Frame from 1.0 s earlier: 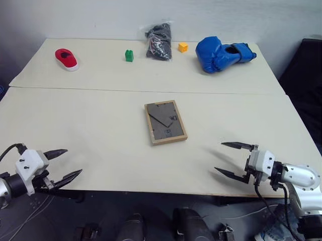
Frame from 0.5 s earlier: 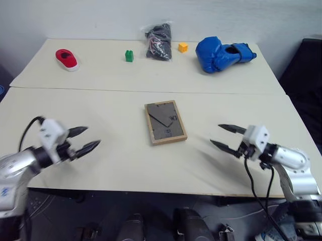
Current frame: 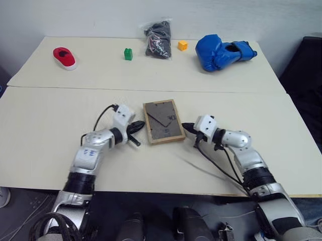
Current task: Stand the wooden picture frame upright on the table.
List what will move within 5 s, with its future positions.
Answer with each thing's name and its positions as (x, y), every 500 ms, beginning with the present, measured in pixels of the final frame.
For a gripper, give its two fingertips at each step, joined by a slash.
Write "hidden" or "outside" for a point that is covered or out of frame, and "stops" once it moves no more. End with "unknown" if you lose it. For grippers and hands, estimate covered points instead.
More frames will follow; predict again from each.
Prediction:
wooden picture frame: (164, 122) (158, 134) (160, 136) (158, 135) (160, 134) (162, 130) (164, 126) (160, 126) (154, 132) (158, 138) (160, 126)
left gripper: (145, 122)/(145, 124) (141, 133)/(141, 135) (124, 140)/(123, 141) (149, 142)/(145, 146) (156, 144)/(152, 147) (157, 145)/(153, 145) (157, 145)/(153, 142) (153, 144)/(150, 143) (143, 148)/(140, 149) (149, 150)/(144, 152) (151, 133)/(146, 137)
right gripper: (182, 124)/(182, 125) (177, 142)/(177, 144) (188, 143)/(188, 144) (178, 143)/(178, 144) (177, 145)/(177, 146) (171, 124)/(168, 137) (160, 100)/(154, 127) (160, 119)/(156, 150) (195, 98)/(188, 128) (169, 108)/(167, 134) (170, 115)/(169, 127)

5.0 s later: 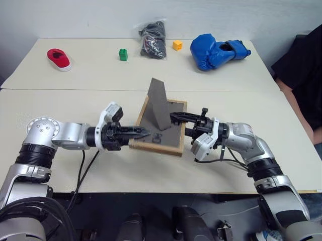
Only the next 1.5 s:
wooden picture frame: (160, 126) (171, 116) (188, 95) (186, 102)
left gripper: (151, 133)/(146, 137) (113, 122)/(115, 135) (117, 133)/(125, 151) (120, 136)/(128, 155)
right gripper: (170, 115)/(169, 127) (181, 111)/(178, 122) (188, 104)/(184, 109) (187, 108)/(184, 111)

